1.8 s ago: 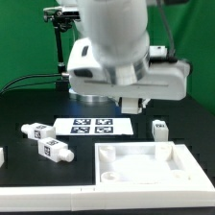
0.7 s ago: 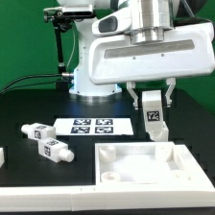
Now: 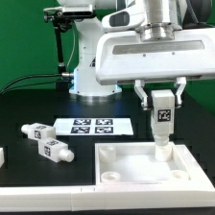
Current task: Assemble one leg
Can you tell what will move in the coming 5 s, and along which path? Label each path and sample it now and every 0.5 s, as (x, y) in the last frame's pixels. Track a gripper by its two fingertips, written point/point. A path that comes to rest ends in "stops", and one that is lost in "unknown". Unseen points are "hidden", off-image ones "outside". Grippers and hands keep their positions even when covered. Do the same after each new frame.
white table leg with tags: (163, 116) (176, 134) (183, 147) (180, 152) (181, 154) (181, 154) (181, 154) (180, 154) (179, 154) (178, 154) (177, 154)
gripper: (153, 108)/(171, 107) (167, 127)/(185, 126) (172, 140)/(190, 139) (171, 147)/(188, 146) (169, 149)/(192, 148) (161, 138)/(202, 136) (156, 145)/(198, 144) (170, 146)/(193, 148) (173, 146)/(190, 149) (177, 146)/(185, 152) (167, 144)/(198, 151)

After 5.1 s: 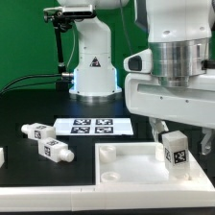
white table leg with tags: (177, 154) (177, 154) (177, 154) (180, 155) stops
gripper: (165, 144)/(200, 150) (157, 148)/(199, 149) (164, 149)/(194, 150) (171, 148)/(187, 152) (174, 147)/(183, 153) (162, 147)/(200, 153) (159, 149)/(200, 149) (169, 149)/(190, 150) (174, 148)/(187, 153) (180, 147)/(188, 154) (166, 146)/(206, 151)

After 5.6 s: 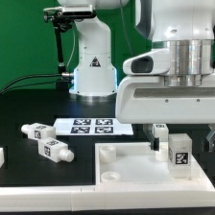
gripper: (160, 150)/(202, 151) (171, 150)/(189, 152) (170, 148)/(179, 154) (171, 147)/(181, 154) (160, 147)/(195, 155) (162, 150)/(203, 152) (174, 150)/(191, 153) (180, 149)/(186, 155) (185, 147)/(188, 156) (175, 145)/(203, 153) (162, 148)/(202, 152)

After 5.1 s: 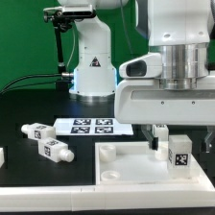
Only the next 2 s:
gripper: (159, 149)/(201, 151) (166, 151)/(192, 152) (169, 152)/(184, 155) (177, 149)/(179, 156) (178, 149)/(176, 155)

